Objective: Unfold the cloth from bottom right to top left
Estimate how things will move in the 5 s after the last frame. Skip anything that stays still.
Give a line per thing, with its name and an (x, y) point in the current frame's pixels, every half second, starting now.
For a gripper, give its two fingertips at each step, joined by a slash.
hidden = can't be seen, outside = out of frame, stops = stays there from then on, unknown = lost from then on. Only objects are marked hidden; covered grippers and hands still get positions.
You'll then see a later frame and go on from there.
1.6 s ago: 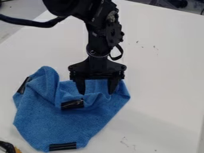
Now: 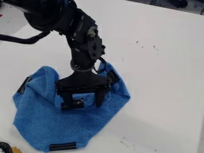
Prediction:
blue cloth with black tape: (68, 108) (68, 108) (68, 108) (68, 107) (68, 103) (71, 95) (76, 88) (76, 87) (75, 84) (74, 80) (73, 80)
black robot gripper: (69, 108)/(98, 107) (70, 106)/(97, 104) (73, 104)/(93, 103) (80, 102)/(86, 101) (85, 78)/(89, 78) (88, 52)/(92, 53) (88, 44)/(92, 45) (82, 42)/(90, 44) (72, 37)/(85, 41) (62, 27)/(77, 33) (57, 28)/(72, 33)

